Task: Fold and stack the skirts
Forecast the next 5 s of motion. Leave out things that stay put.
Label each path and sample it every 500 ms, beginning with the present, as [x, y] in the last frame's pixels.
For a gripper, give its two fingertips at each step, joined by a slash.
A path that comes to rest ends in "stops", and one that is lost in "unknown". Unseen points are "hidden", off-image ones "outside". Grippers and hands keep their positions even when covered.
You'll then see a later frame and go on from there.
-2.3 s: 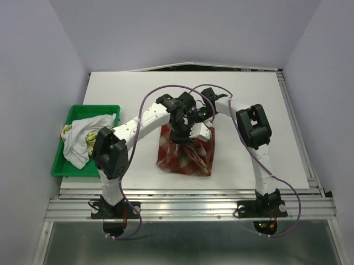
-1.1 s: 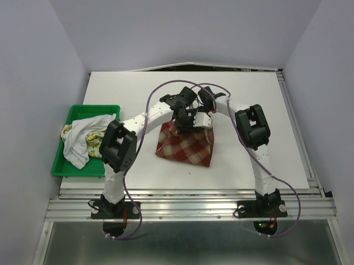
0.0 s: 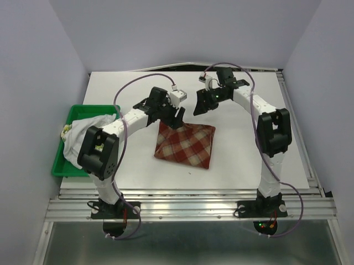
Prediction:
red plaid skirt: [185, 144] [184, 141] [186, 134] [195, 125] [198, 125] [216, 113] [240, 96] [245, 92] stops
robot's left gripper: [174, 119]/[182, 125] [175, 121]/[175, 121] [176, 119]/[176, 119] [170, 106]/[181, 108] [147, 74]/[164, 81] [142, 87]/[159, 92] [140, 88]/[157, 94] [137, 92]/[153, 97] [104, 83]/[122, 86] [68, 120]/[84, 122] [79, 123]/[81, 124]
robot's right gripper: [194, 114]/[201, 111] [197, 114]/[200, 113] [191, 133]/[196, 134] [206, 113]/[217, 113] [191, 116]/[203, 109] [194, 124]/[208, 118] [234, 98]/[249, 97] [238, 91]/[254, 90] [244, 65]/[262, 62] [230, 100]/[245, 97] [230, 100]/[245, 97]

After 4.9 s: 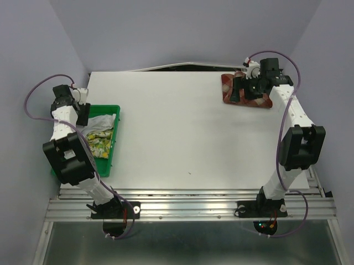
white skirt: [83, 136] [85, 117] [132, 106] [172, 128] [165, 124] [165, 124] [165, 123] [170, 123] [174, 120] [183, 139] [181, 143]
robot's left gripper: [73, 122]/[84, 124] [72, 97]/[72, 97] [144, 80]/[144, 80] [176, 114]/[185, 128] [160, 141]/[160, 154] [164, 137]/[160, 150] [166, 141]/[164, 146] [163, 126]/[163, 126] [147, 94]/[147, 94] [149, 123]/[149, 123] [158, 110]/[158, 110]
robot's right gripper: [230, 100]/[245, 97] [230, 98]/[246, 95] [231, 93]/[247, 90] [226, 119]/[238, 112] [214, 147]/[215, 135] [206, 137]/[205, 128] [202, 133]/[201, 131] [204, 120]/[204, 120] [216, 83]/[216, 83] [229, 111]/[229, 111] [208, 111]/[209, 110]

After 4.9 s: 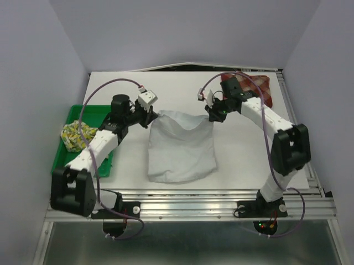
white skirt: [181, 147] [179, 126] [179, 127] [176, 132] [173, 136] [173, 136] [173, 136] [176, 135] [178, 136] stops
robot's left gripper: [157, 114]/[157, 114] [143, 86]/[154, 90] [151, 109]/[154, 111] [158, 120]/[160, 121] [159, 115]/[161, 116] [161, 112]/[163, 114] [160, 112]/[162, 113] [159, 112]/[161, 113] [160, 114]/[163, 116] [180, 89]/[185, 94] [183, 101]/[186, 104]
robot's right gripper: [211, 119]/[211, 119] [206, 95]/[218, 85] [203, 122]/[205, 122] [194, 151]/[194, 151] [203, 116]/[206, 115] [208, 120]/[212, 118] [209, 122]/[213, 120] [213, 121]/[213, 121] [218, 127]/[218, 127] [217, 128]/[217, 128] [216, 131]/[216, 131]

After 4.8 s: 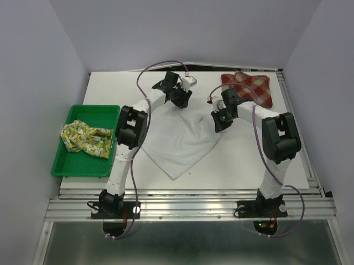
white skirt: [178, 139] [178, 139] [178, 139] [180, 140] [183, 141] [184, 138] [188, 131] stops
robot's left gripper: [183, 102]/[187, 106] [184, 103]/[185, 103] [182, 100]/[182, 100] [178, 97]/[183, 100] [155, 116]/[159, 118] [160, 121]/[162, 123] [162, 111]/[167, 116] [155, 136]/[156, 146] [156, 148]/[156, 156] [156, 147]/[155, 156] [157, 151]/[156, 158]
robot's right gripper: [217, 131]/[217, 131] [216, 131]/[216, 131] [219, 138]/[219, 138] [220, 137]/[220, 137] [222, 138]/[229, 134] [221, 143]/[221, 143] [220, 144]/[225, 140] [229, 162]/[230, 153] [221, 159]/[220, 153] [217, 153]/[217, 153] [217, 153]/[217, 153]

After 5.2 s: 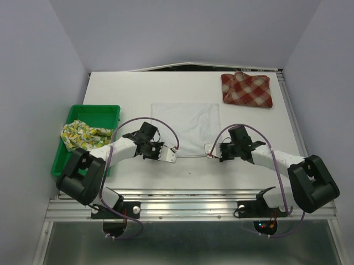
white skirt: [186, 130] [187, 137] [187, 140] [187, 137] [186, 135] [184, 132] [184, 132] [182, 137] [181, 141] stops
robot's left gripper: [157, 153]/[157, 154] [154, 155]/[154, 155] [153, 147]/[153, 147] [154, 128]/[154, 128] [156, 120]/[156, 120] [153, 108]/[156, 115] [155, 117]/[157, 120] [164, 117]/[166, 118] [173, 116]/[181, 132] [172, 128]/[179, 137] [174, 105]/[181, 108]
robot's right gripper: [217, 153]/[217, 153] [221, 156]/[221, 156] [222, 153]/[222, 153] [220, 136]/[220, 136] [219, 129]/[219, 129] [216, 126]/[218, 117] [209, 125]/[211, 122] [209, 147]/[210, 147] [204, 148]/[209, 149] [203, 137]/[207, 137] [204, 147]/[205, 147]

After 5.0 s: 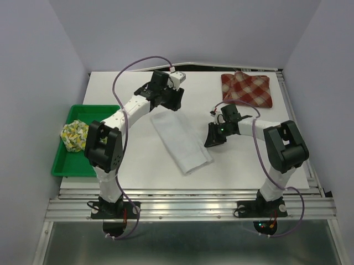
white skirt: [181, 141] [174, 146] [175, 143] [175, 140] [175, 140] [175, 140] [175, 140] [175, 140] [177, 141] stops
robot's left gripper: [174, 103]/[181, 107] [175, 123]/[177, 124] [179, 109]/[184, 113] [164, 114]/[176, 121] [172, 152]/[180, 159] [176, 160]/[183, 167] [177, 165]/[177, 165] [178, 159]/[178, 159] stops
robot's right gripper: [205, 146]/[206, 146] [191, 161]/[192, 161] [191, 139]/[194, 140] [193, 103]/[197, 105] [189, 112]/[194, 113] [188, 112]/[192, 113] [189, 113]/[191, 113] [189, 109]/[189, 109] [188, 102]/[190, 103] [189, 109]/[192, 110] [190, 112]/[191, 112]

